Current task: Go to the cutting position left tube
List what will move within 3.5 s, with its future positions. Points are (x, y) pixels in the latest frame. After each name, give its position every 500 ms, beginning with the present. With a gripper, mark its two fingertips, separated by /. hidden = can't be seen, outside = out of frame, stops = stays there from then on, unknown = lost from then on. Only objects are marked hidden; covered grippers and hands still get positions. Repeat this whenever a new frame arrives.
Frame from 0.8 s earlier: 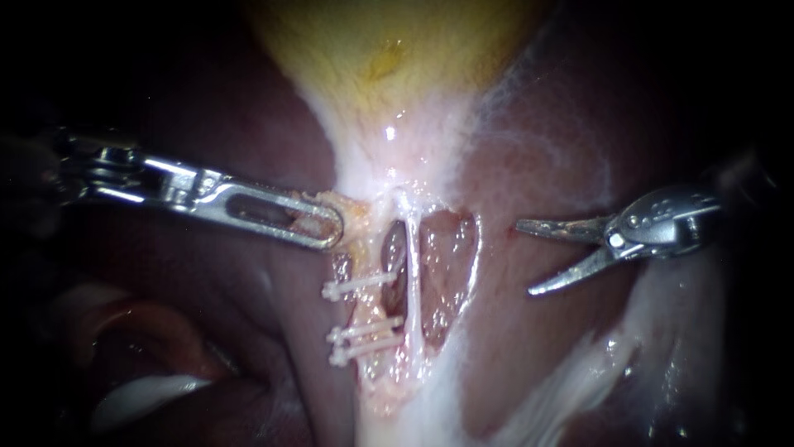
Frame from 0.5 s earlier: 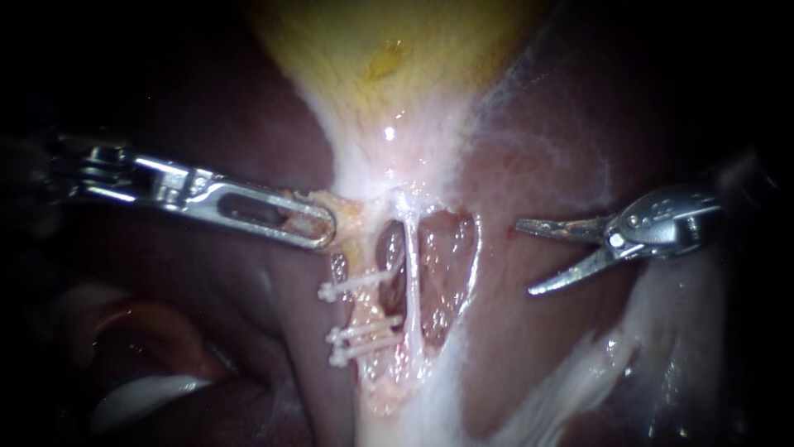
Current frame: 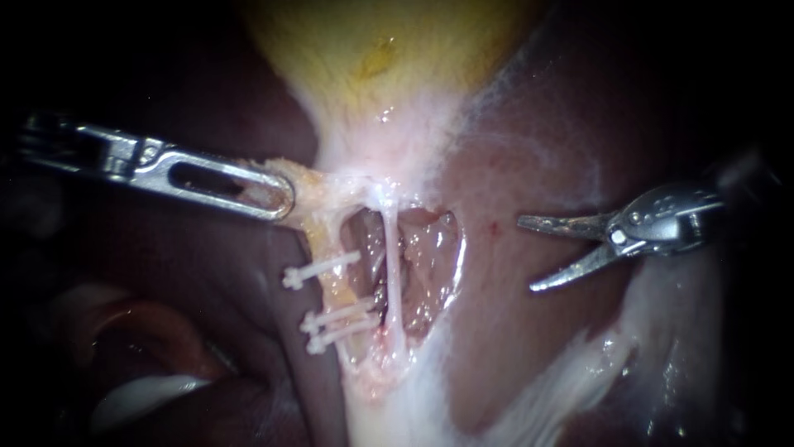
right gripper: (517, 221)/(530, 288) (512, 222)/(526, 289) (458, 216)/(466, 287) (419, 234)/(422, 302) (385, 258)/(381, 320) (353, 277)/(343, 335) (333, 279)/(315, 334) (313, 281)/(287, 332)

